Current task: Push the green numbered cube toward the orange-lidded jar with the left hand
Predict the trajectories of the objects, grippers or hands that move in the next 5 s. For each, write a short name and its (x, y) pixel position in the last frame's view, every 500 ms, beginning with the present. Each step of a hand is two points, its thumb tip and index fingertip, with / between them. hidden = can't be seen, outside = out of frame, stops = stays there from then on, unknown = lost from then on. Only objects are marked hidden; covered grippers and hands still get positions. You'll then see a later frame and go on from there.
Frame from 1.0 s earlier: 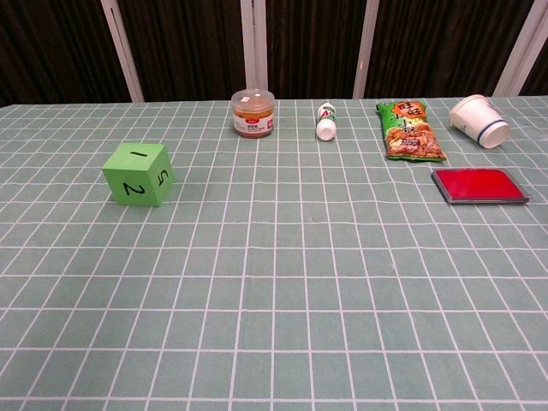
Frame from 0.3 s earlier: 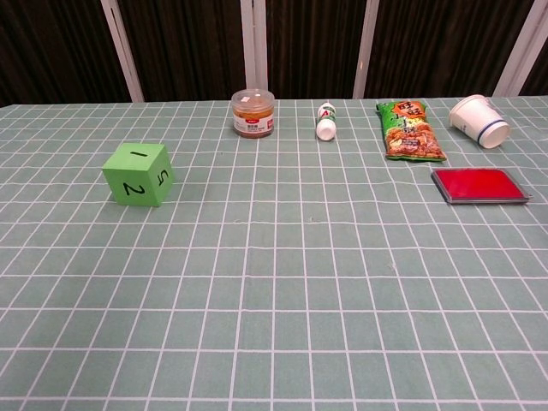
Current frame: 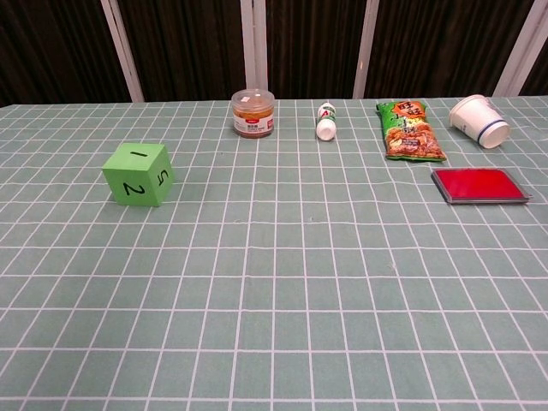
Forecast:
green numbered cube: (139, 174) (139, 174) (139, 174) (139, 174) (139, 174) (149, 175) (159, 176) (170, 176) (180, 173) (192, 169) (195, 167)
left robot hand: outside outside (0, 141)/(9, 122) (41, 176)/(77, 161) (77, 190)/(104, 167) (90, 198)/(120, 180) (100, 203)/(134, 186) (120, 203)/(155, 185) (148, 201)/(180, 183) (183, 192)/(209, 172) (191, 183)/(215, 163)

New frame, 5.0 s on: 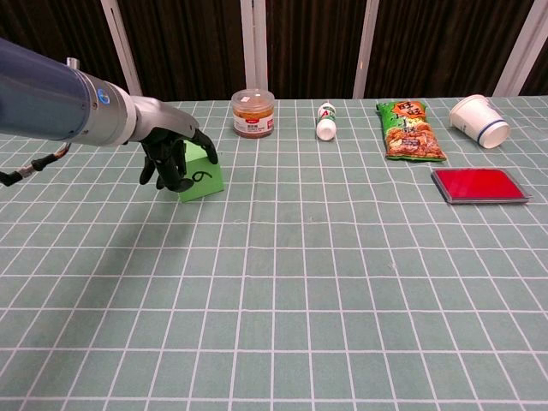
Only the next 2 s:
green numbered cube: (195, 167) (189, 155) (191, 150) (196, 152) (196, 152)
left robot hand: (191, 182)/(215, 163) (178, 170)/(200, 151) (190, 161)/(207, 141) (198, 149)/(214, 121) (176, 109)/(197, 55)

